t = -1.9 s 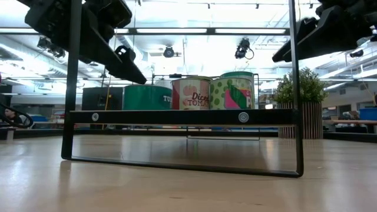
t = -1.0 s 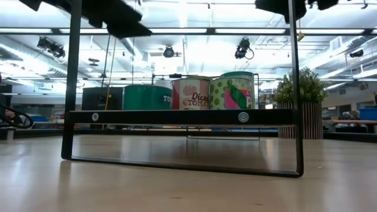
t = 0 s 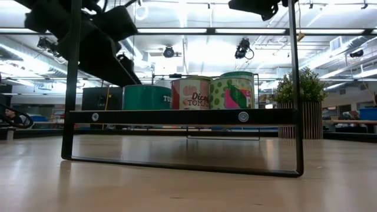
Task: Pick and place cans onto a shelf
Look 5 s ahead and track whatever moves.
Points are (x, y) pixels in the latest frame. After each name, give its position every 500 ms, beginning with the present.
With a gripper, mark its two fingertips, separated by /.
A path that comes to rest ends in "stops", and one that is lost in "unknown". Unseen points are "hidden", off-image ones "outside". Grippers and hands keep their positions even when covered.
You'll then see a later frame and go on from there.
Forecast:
green tuna can: (148, 102) (157, 101) (167, 100) (169, 100) (169, 100) (169, 100) (169, 100) (175, 100) stops
black metal shelf rack: (183, 97) (189, 97) (194, 97) (196, 97) (196, 97) (196, 97) (196, 97) (207, 97) stops
diced tomatoes can: (191, 100) (193, 99) (195, 99) (195, 99) (195, 99) (195, 99) (195, 99) (198, 99) stops
green dotted peas can: (231, 100) (233, 100) (235, 100) (235, 100) (235, 100) (235, 100) (235, 100) (239, 99) stops
robot's left gripper: (147, 94)/(137, 89) (148, 102)/(133, 100) (157, 103)/(142, 105) (150, 73)/(136, 67) (145, 72)/(130, 62) (143, 76)/(128, 62) (156, 80)/(141, 71) (170, 84)/(156, 78) (170, 84)/(156, 80) (166, 90)/(151, 91) (178, 53)/(166, 75)
robot's right gripper: outside/(229, 6) outside/(229, 6) outside/(230, 7) (234, 1)/(228, 15) outside/(229, 14) (246, 10)/(237, 24) (253, 19)/(243, 30) stops

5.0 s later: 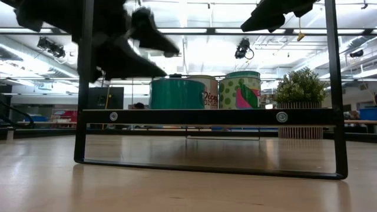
robot's left gripper: (178, 53)/(166, 75) (184, 22)/(182, 51) outside/(186, 34) outside/(188, 23) outside/(203, 33) outside/(207, 26) (209, 38)/(197, 52) (189, 55)/(173, 53) (157, 58)/(145, 24) (132, 50)/(164, 11) (138, 79)/(186, 47)
robot's right gripper: (251, 18)/(242, 29) (245, 12)/(237, 24) (237, 15)/(232, 26) (234, 10)/(231, 25) (234, 10)/(231, 25) (232, 11)/(230, 25) (233, 10)/(230, 25) (233, 10)/(230, 25) (241, 22)/(236, 34) (263, 50)/(253, 54) (267, 46)/(254, 46)

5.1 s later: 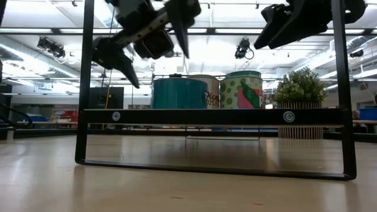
green tuna can: (180, 99) (180, 99) (181, 99) (256, 97) stops
robot's left gripper: (139, 86)/(188, 56) (149, 91)/(202, 57) (155, 95)/(211, 59) (175, 103)/(233, 60) (192, 82)/(239, 36) (154, 61)/(182, 46) (155, 27)/(172, 22) (135, 29)/(148, 26) (142, 45)/(150, 39) (131, 59)/(134, 53) (113, 64)/(115, 54)
robot's right gripper: (268, 47)/(255, 47) (269, 48)/(255, 48) (269, 49)/(256, 48) (269, 49)/(256, 48) (269, 49)/(256, 48) (270, 49)/(257, 49) (265, 22)/(257, 27) outside/(271, 7) (281, 3)/(274, 15) (285, 13)/(282, 24) (292, 27)/(289, 39)

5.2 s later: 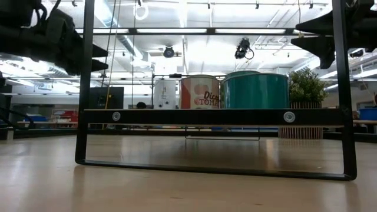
robot's left gripper: (108, 66)/(108, 54) (103, 63)/(100, 48) (103, 64)/(100, 48) (103, 64)/(99, 48) (103, 67)/(100, 40) (103, 64)/(100, 38) stops
robot's right gripper: (294, 28)/(290, 41) (295, 38)/(292, 50) stops

